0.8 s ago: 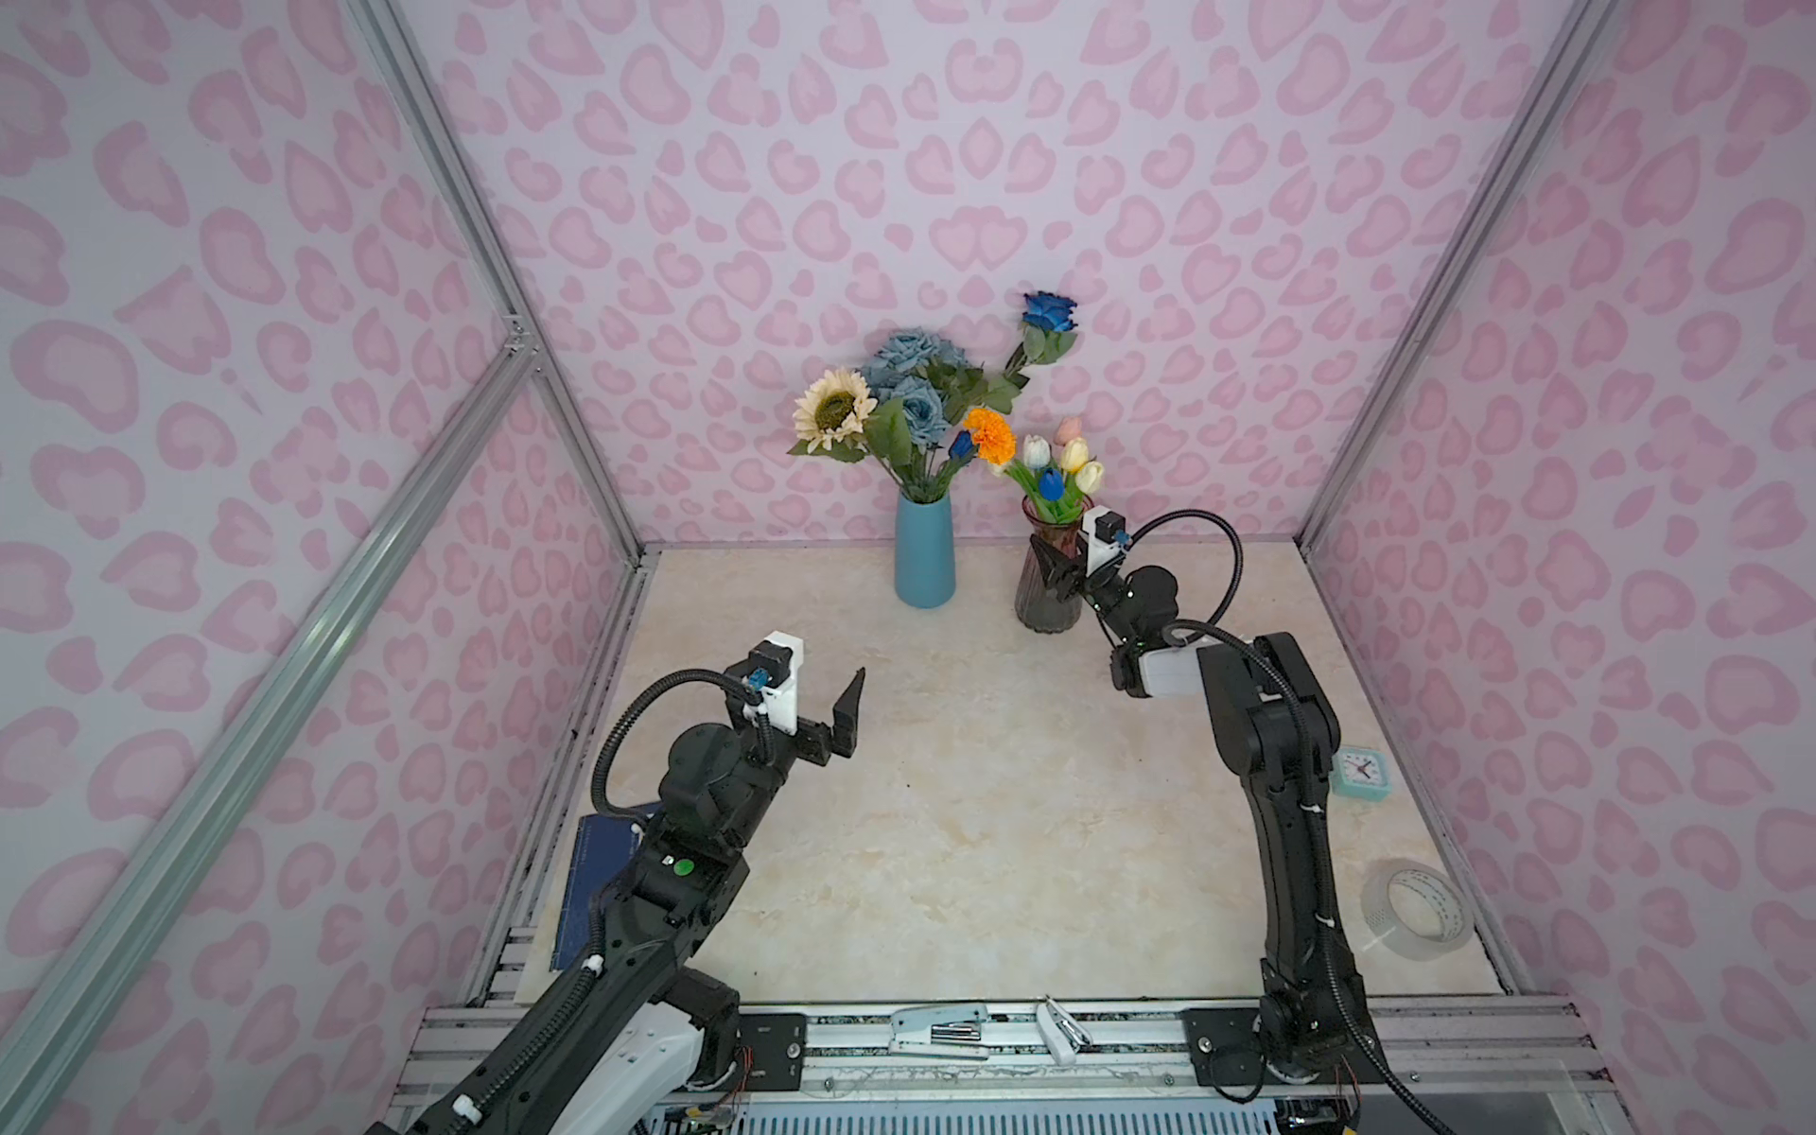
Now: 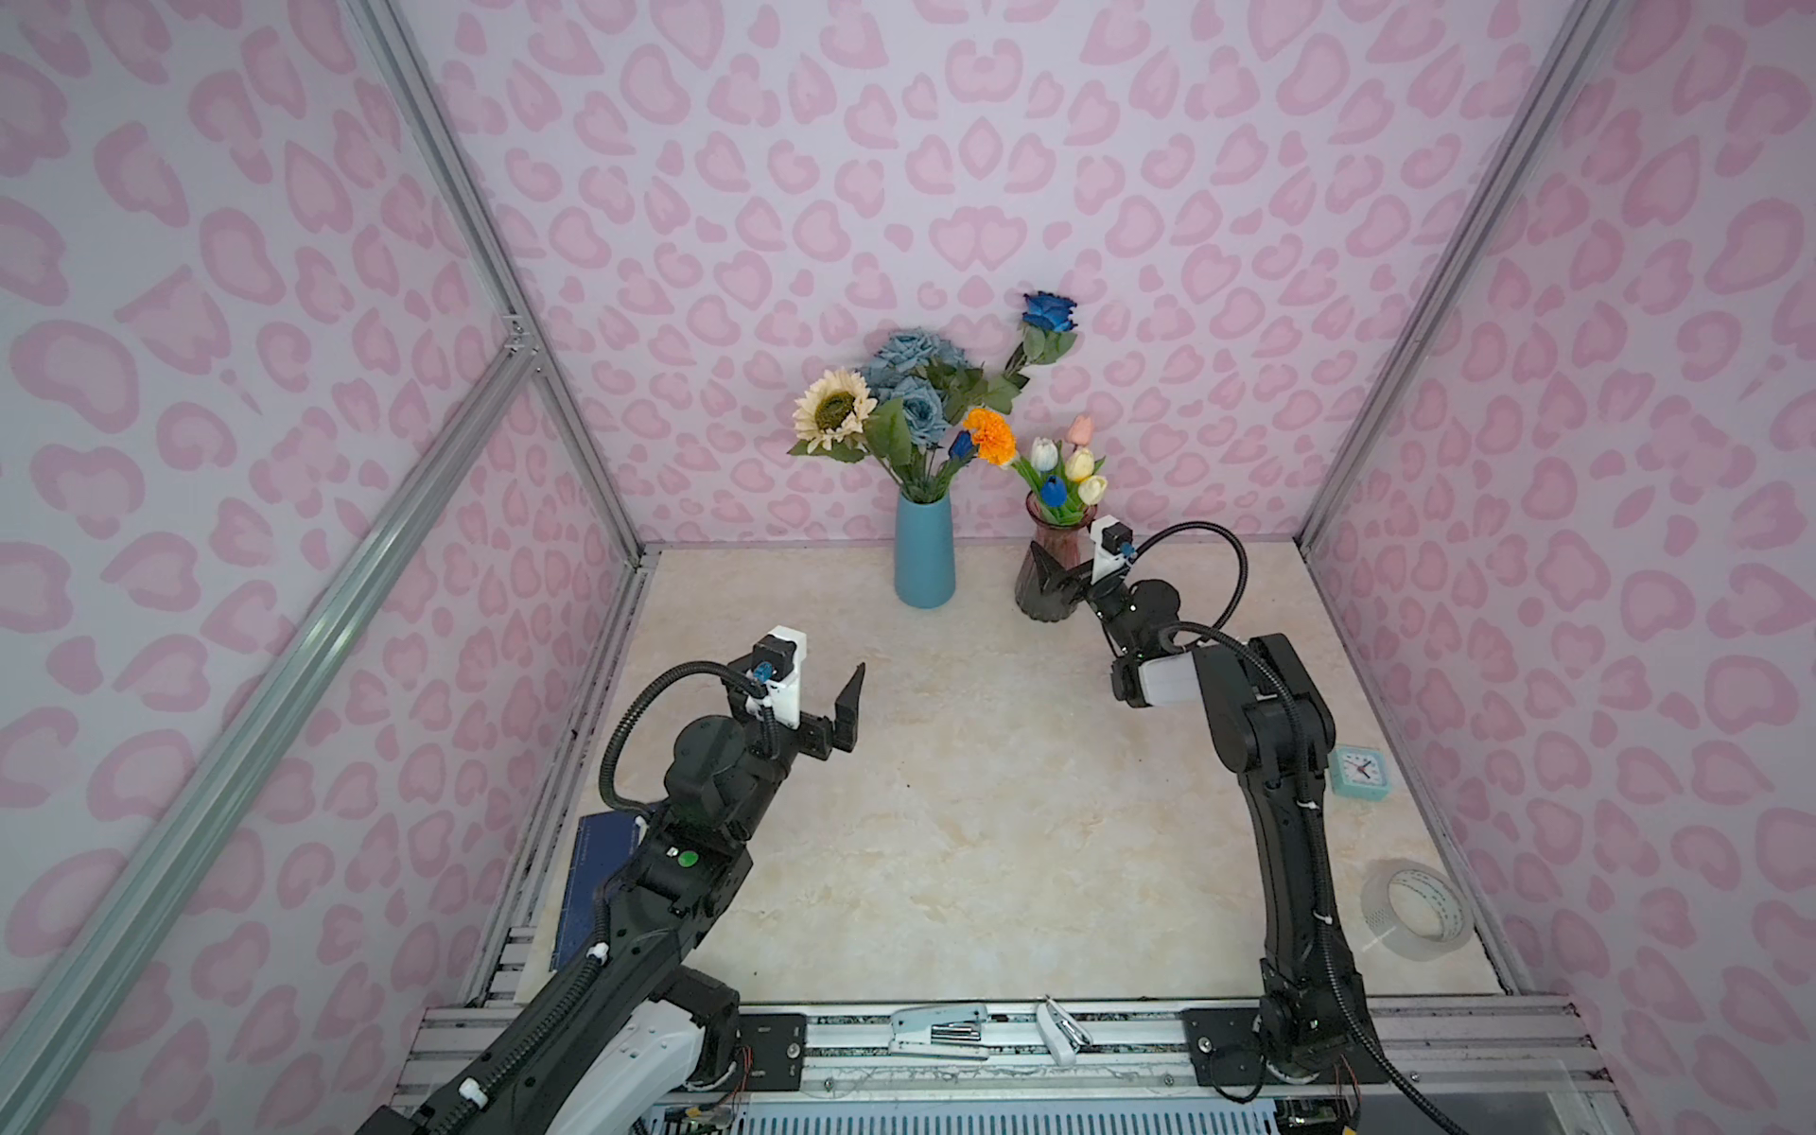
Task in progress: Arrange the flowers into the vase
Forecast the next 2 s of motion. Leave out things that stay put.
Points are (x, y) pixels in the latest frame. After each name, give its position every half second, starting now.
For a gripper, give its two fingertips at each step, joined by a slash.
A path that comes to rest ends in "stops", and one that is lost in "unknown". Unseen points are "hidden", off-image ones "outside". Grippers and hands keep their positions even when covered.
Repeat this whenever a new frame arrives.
robot's left gripper: (784, 640)/(861, 666) (766, 645)/(844, 660) (674, 690)/(748, 675) (685, 709)/(759, 699) (709, 707)/(779, 706)
robot's right gripper: (1033, 542)/(1084, 519) (1039, 576)/(1097, 549) (1137, 595)/(1211, 589) (1192, 680)/(1262, 683) (1192, 707)/(1265, 710)

